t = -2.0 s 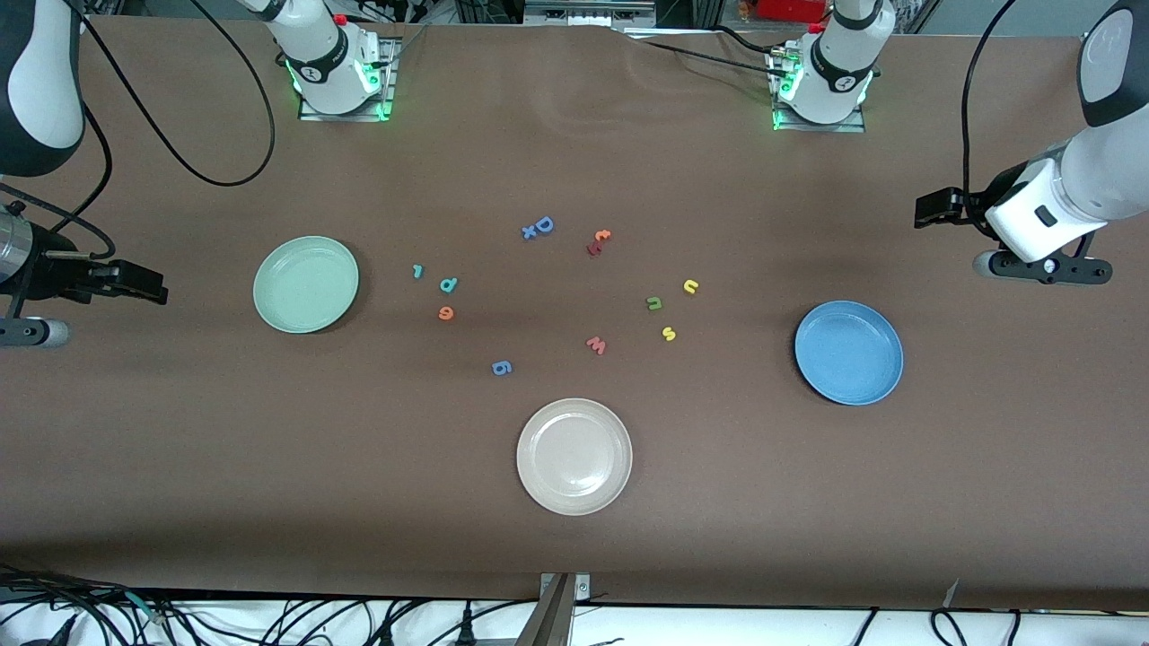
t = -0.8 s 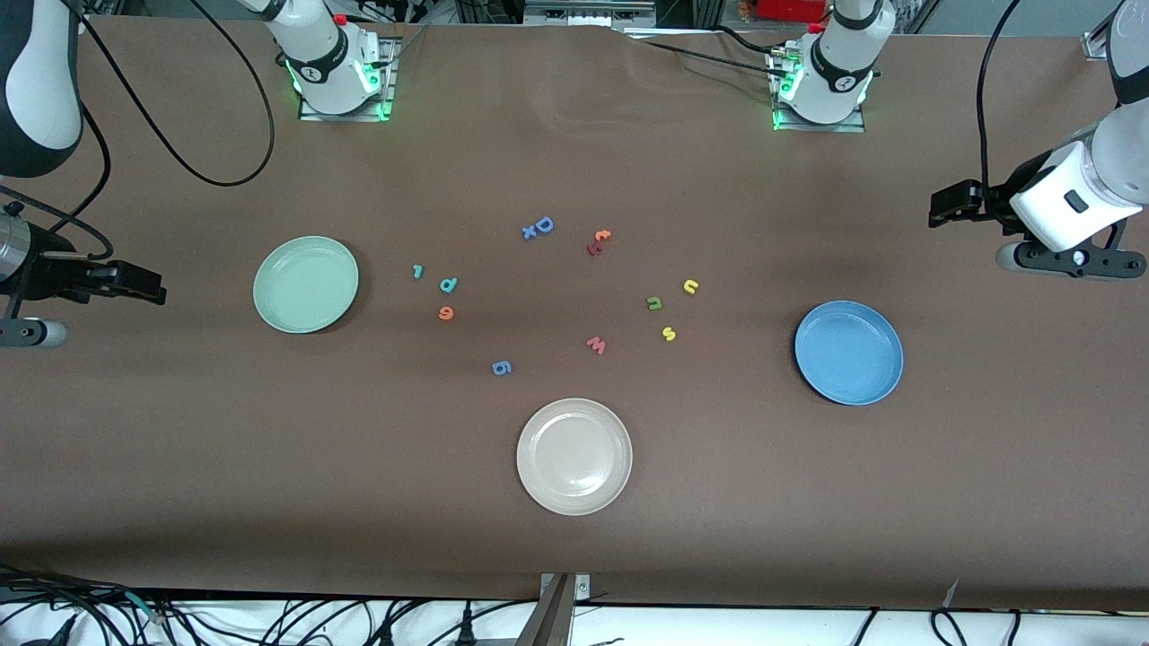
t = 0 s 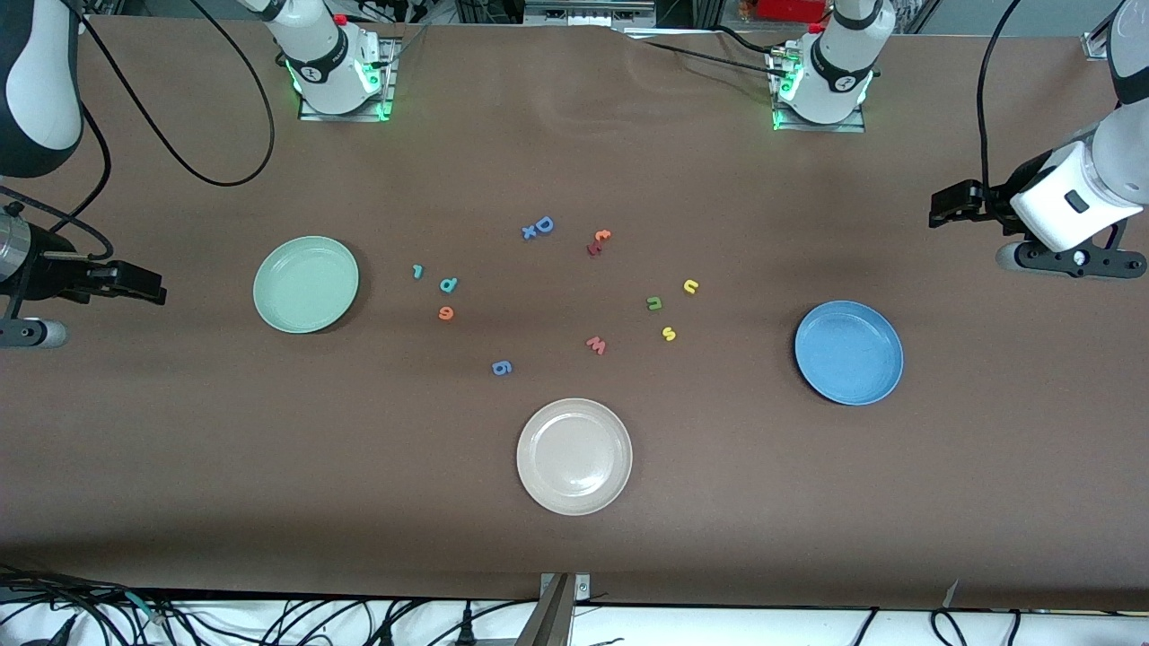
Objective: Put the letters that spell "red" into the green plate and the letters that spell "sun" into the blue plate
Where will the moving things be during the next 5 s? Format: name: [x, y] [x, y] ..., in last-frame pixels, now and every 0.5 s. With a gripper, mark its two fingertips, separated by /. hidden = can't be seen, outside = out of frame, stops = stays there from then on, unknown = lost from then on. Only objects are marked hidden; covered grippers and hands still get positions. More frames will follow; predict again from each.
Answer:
robot's right gripper: [94, 297]/[162, 299] [94, 298]/[162, 299] [94, 298]/[162, 299] [94, 298]/[162, 299] [94, 298]/[162, 299] [94, 298]/[162, 299] [95, 298]/[163, 299] [94, 298]/[163, 299] [95, 298]/[163, 299] [103, 299]/[171, 300] [214, 313]/[276, 324]

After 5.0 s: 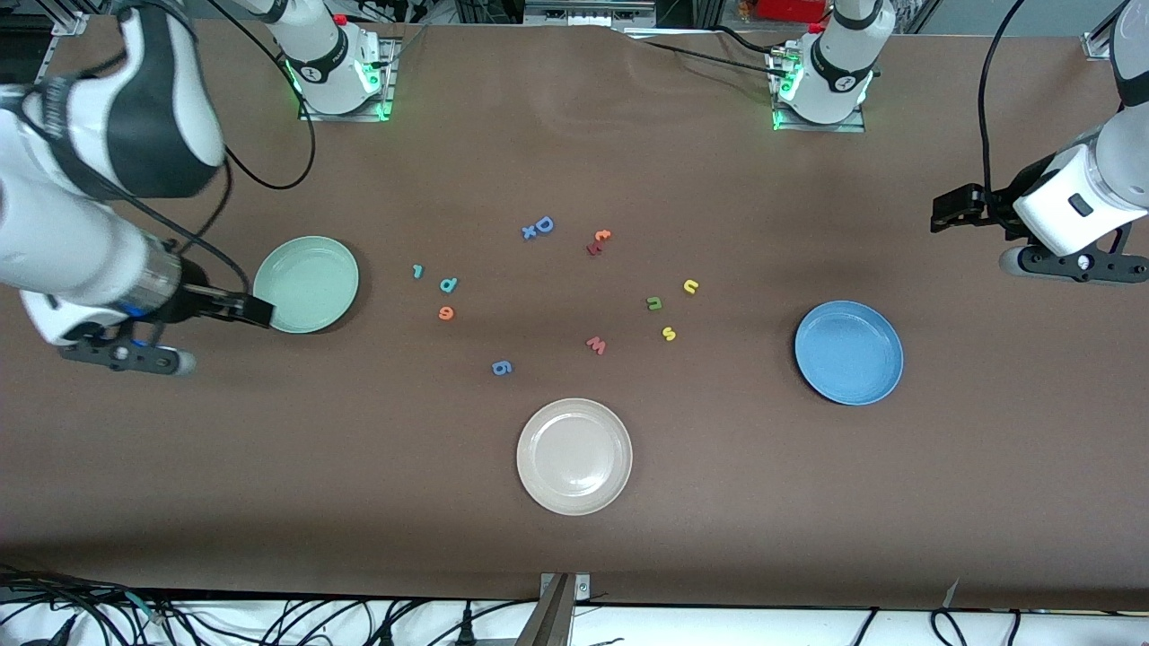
robot's left gripper: [933, 225]/[1000, 232] [932, 226]/[1000, 233] [870, 217]/[936, 233] [805, 225]/[865, 248] [744, 252]/[799, 278] [697, 269]/[744, 294] [687, 278]/[731, 302] [672, 274]/[712, 299] [671, 275]/[709, 301] stops
robot's right gripper: [210, 312]/[272, 323] [347, 329]/[398, 350] [414, 309]/[457, 330] [422, 288]/[461, 310] [435, 277]/[468, 296] [433, 277]/[462, 293] [436, 278]/[459, 291] [436, 279]/[458, 292] [437, 282]/[459, 294] [444, 286]/[455, 292] [437, 283]/[448, 289]

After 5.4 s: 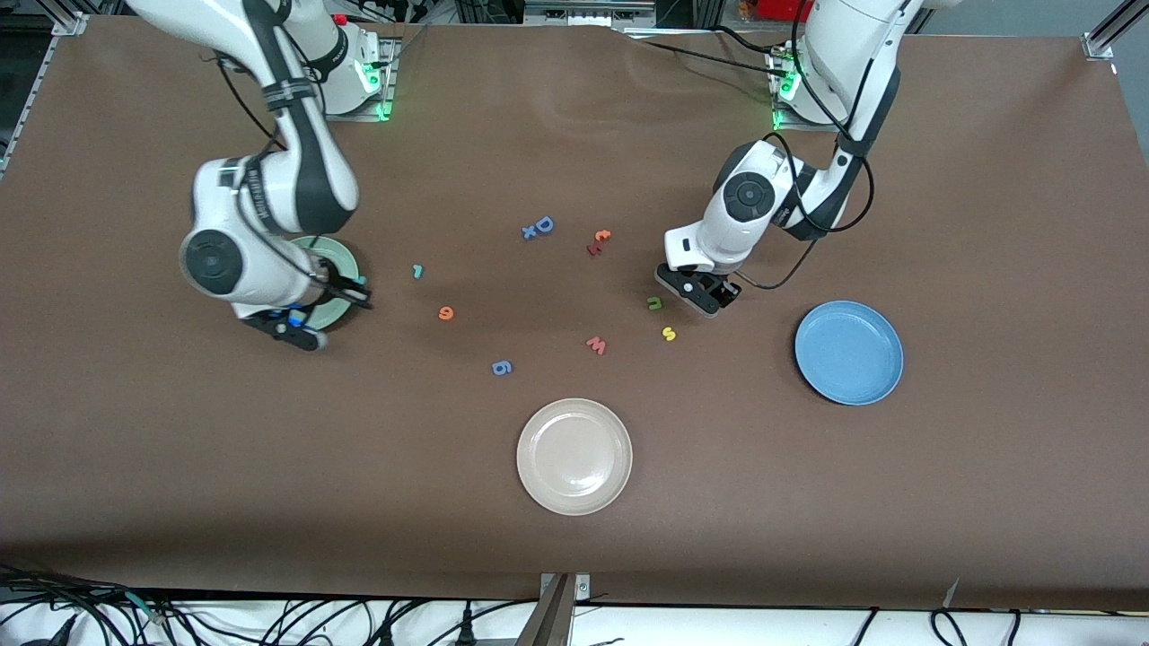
teal letter d: [361, 280] hidden hidden hidden hidden [280, 285] stops
robot's left gripper: [676, 281]/[704, 302] [682, 285]/[708, 304] [687, 290]/[704, 302] [689, 292]/[700, 300] [736, 309]/[748, 317] [821, 335]/[832, 344] [822, 338]/[854, 362] [772, 339]/[817, 351] [691, 330]/[735, 319] [664, 339]/[704, 320] [648, 345]/[688, 326]
robot's right gripper: [350, 285]/[363, 290] [288, 282]/[301, 285] [272, 284]/[285, 286] [264, 285]/[299, 291] [327, 273]/[372, 289] [376, 269]/[416, 287] [390, 267]/[428, 283] [397, 269]/[428, 282] [412, 271]/[425, 277] [415, 272]/[422, 275] [374, 275]/[381, 278]

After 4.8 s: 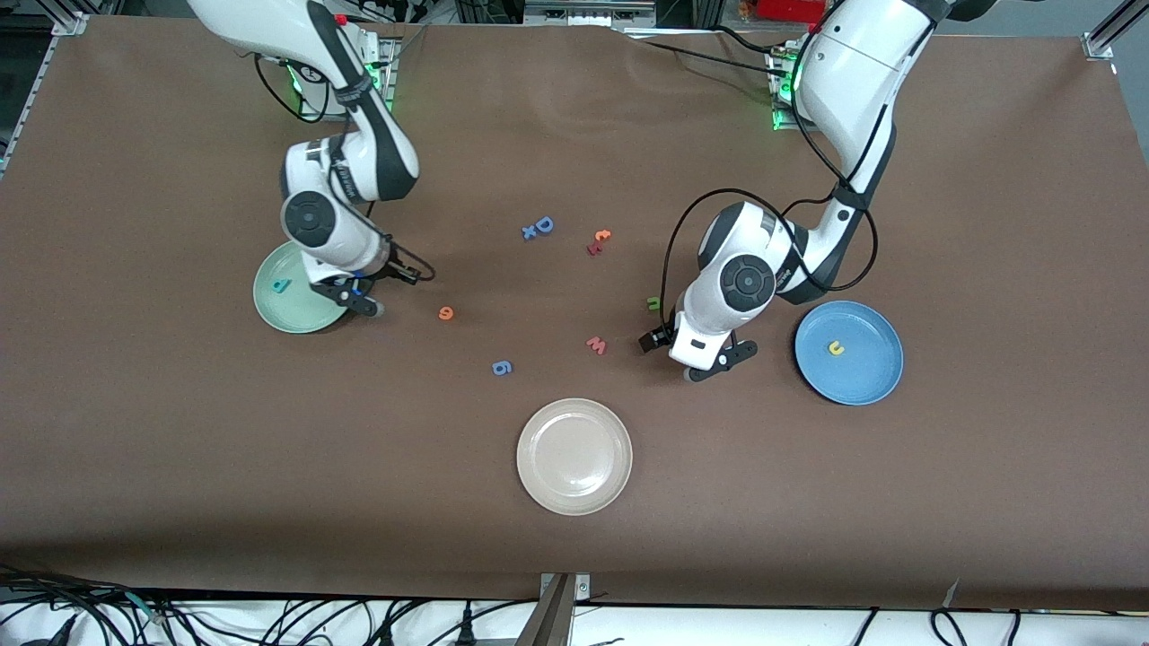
robot's left gripper: [649, 344]/[688, 325] [647, 343]/[685, 325] [653, 340]/[678, 329] [654, 339]/[677, 329] [653, 337]/[673, 328] [660, 336]/[670, 332] [660, 336]/[670, 332] [692, 345]/[703, 342] [764, 356]/[776, 357] [822, 359]/[834, 361] [817, 351]/[851, 359]
robot's right gripper: [398, 273]/[405, 276] [322, 282]/[328, 284] [305, 280]/[314, 282] [289, 292]/[324, 301] [332, 310]/[378, 326] [404, 315]/[447, 332] [427, 314]/[469, 329] [427, 309]/[467, 325] [431, 314]/[464, 327] [442, 319]/[453, 323] [419, 316]/[423, 318]

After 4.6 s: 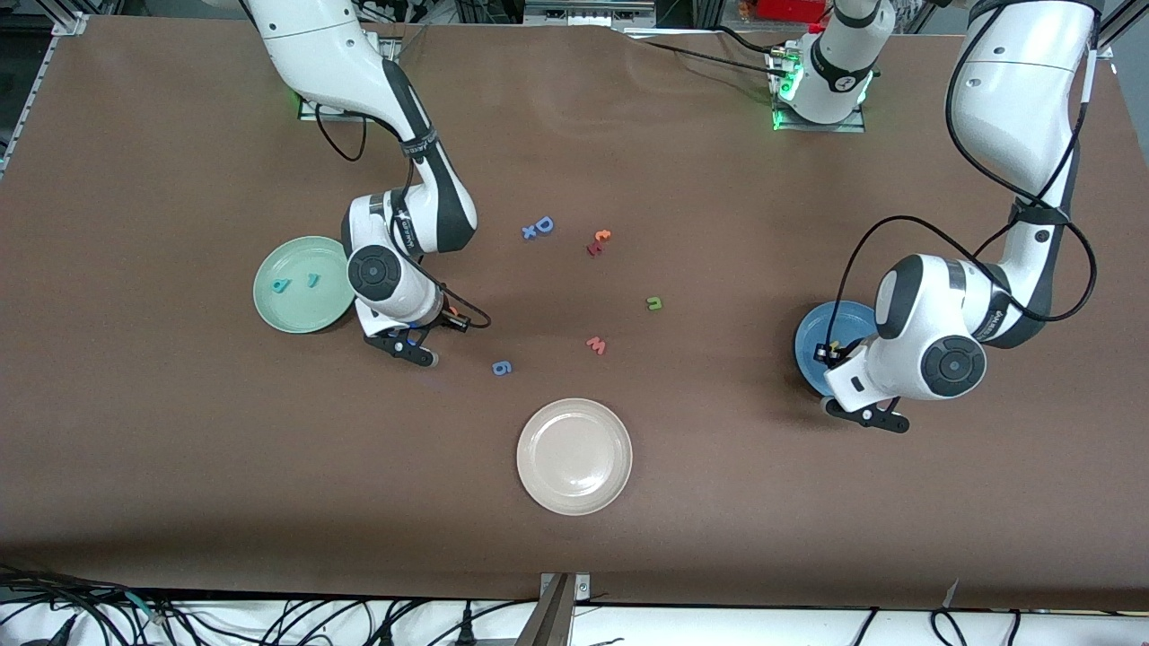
robot's left gripper: [827, 358]/[838, 361] [814, 349]/[854, 359] [751, 326]/[800, 328] [691, 308]/[737, 304] [645, 283]/[689, 276] [644, 293]/[688, 286] [638, 299]/[682, 290] [634, 307]/[677, 297] [638, 306]/[669, 299] [639, 307]/[663, 301] [643, 307]/[658, 303]
robot's right gripper: [442, 319]/[453, 323] [404, 312]/[408, 314] [389, 305]/[392, 306] [395, 309]/[400, 311] [431, 300]/[439, 301] [422, 294]/[464, 298] [432, 302]/[472, 306] [432, 298]/[469, 303] [433, 303]/[468, 306] [447, 304]/[460, 306] [432, 299]/[446, 301]

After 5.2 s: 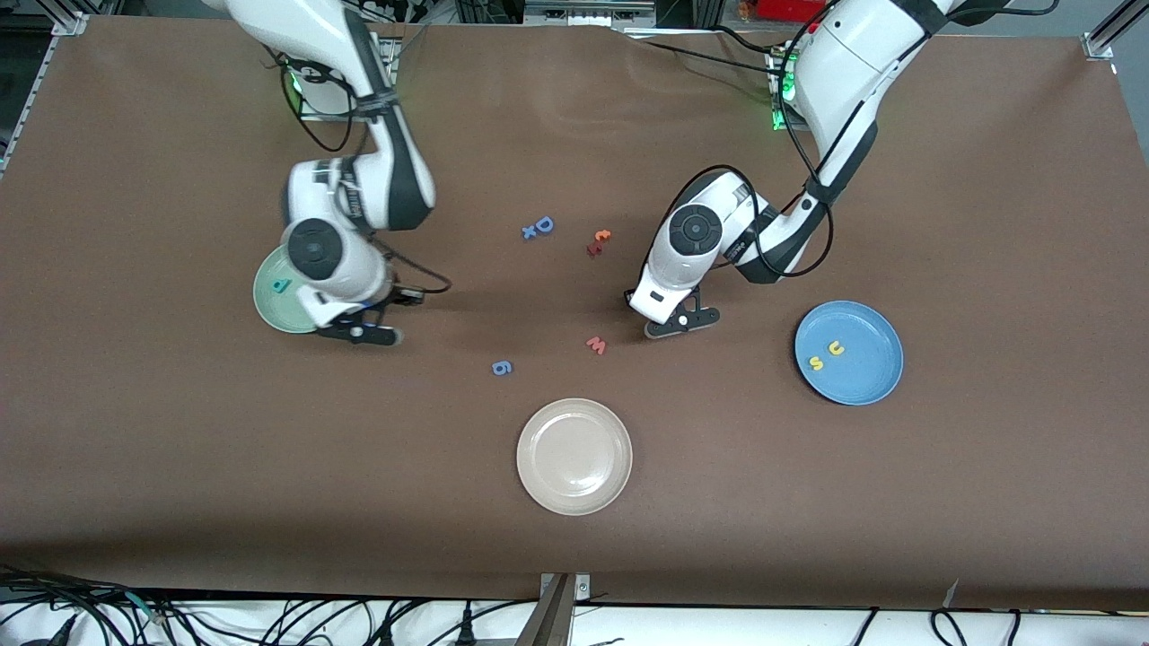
robot's left gripper: [644, 307]/[656, 304] [657, 313]/[670, 311] [747, 348]/[761, 349] [804, 354]/[818, 355] [824, 345]/[843, 346] [819, 343]/[868, 346] [834, 343]/[884, 344] [835, 341]/[885, 341] [858, 305]/[913, 303] [922, 214]/[987, 217] [972, 198]/[1044, 202]
robot's right gripper: [389, 298]/[404, 301] [321, 281]/[335, 284] [316, 278]/[331, 280] [288, 286]/[333, 294] [223, 279]/[281, 288] [195, 269]/[257, 277] [183, 284]/[244, 291] [162, 296]/[226, 297] [137, 292]/[203, 292] stops

